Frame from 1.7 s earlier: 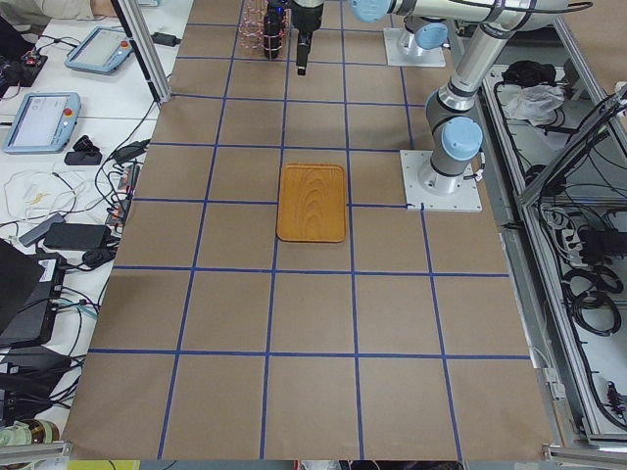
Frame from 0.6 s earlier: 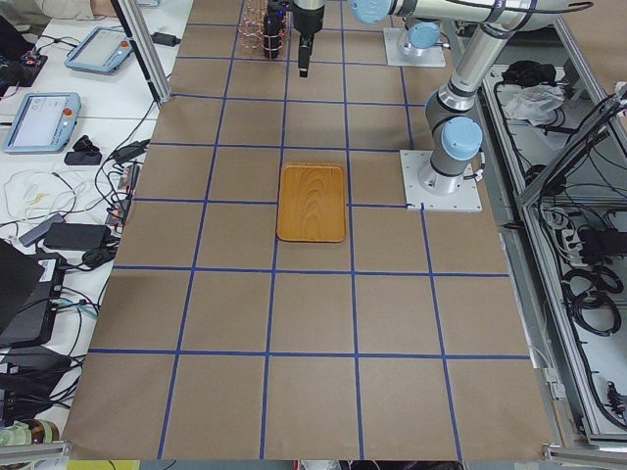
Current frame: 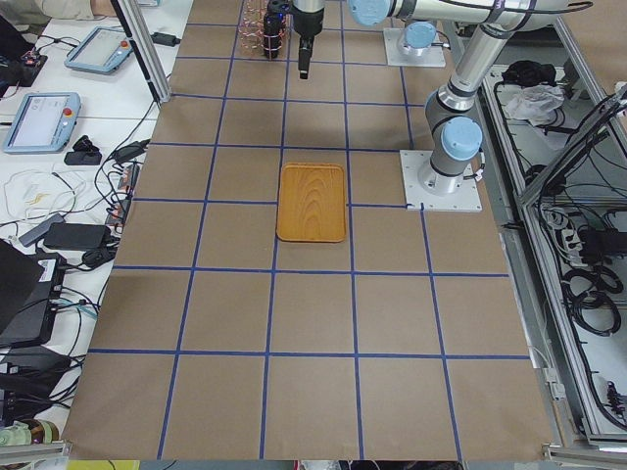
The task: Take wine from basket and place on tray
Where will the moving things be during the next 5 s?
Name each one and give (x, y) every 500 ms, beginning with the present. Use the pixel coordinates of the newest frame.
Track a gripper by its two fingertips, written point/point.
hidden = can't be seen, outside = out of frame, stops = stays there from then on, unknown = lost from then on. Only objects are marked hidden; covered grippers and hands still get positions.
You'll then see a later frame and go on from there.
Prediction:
dark wine bottle: (274, 25) (274, 25) (274, 25) (274, 23) (274, 17) (274, 11) (280, 21) (292, 51) (304, 81) (308, 93) (309, 94)
robot's left gripper: (304, 79)/(308, 59) (305, 79)/(308, 59) (305, 79)/(308, 59) (305, 79)/(308, 59) (305, 80)/(308, 60) (305, 80)/(308, 60) (305, 80)/(308, 60) (304, 81)/(307, 61) (303, 88)/(304, 67) stops
robot's right gripper: outside outside outside outside outside outside outside (314, 16)/(317, 11) (310, 62)/(313, 56) (312, 71)/(315, 65) (299, 52)/(306, 40)

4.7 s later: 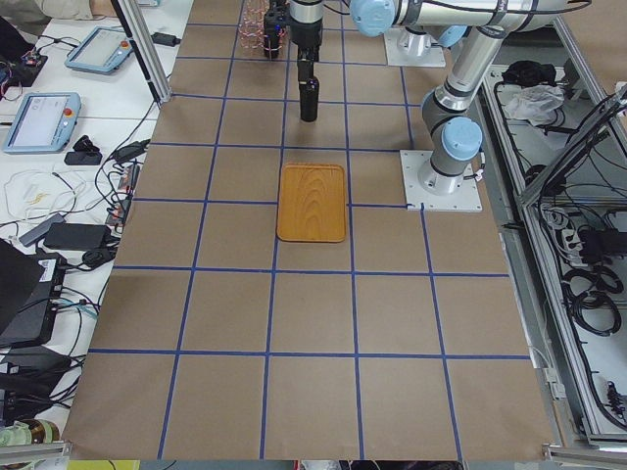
dark wine bottle: (309, 94) (309, 94) (309, 94) (309, 94) (309, 94) (309, 94) (309, 94) (309, 94) (308, 94) (306, 92) (302, 106)
robot's left gripper: (303, 89)/(304, 68) (303, 94)/(304, 73) (304, 89)/(304, 68) (301, 69)/(302, 49) (304, 62)/(309, 43) (304, 69)/(310, 51) (304, 79)/(310, 63) (306, 78)/(310, 68) (307, 76)/(309, 70) (306, 75)/(308, 69) (298, 75)/(301, 69)
robot's right gripper: (310, 70)/(315, 61) (287, 17)/(294, 6) outside outside stops

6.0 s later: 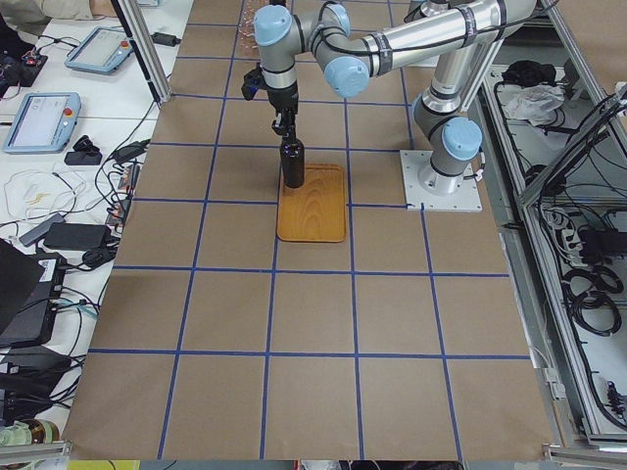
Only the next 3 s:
dark wine bottle: (292, 160) (302, 173) (305, 179) (309, 181) stops
robot's left gripper: (289, 142)/(292, 134) (298, 157)/(301, 149) (300, 165)/(303, 156) (301, 166)/(304, 152) (294, 155)/(298, 131) (286, 107)/(289, 86) (297, 72)/(302, 53)

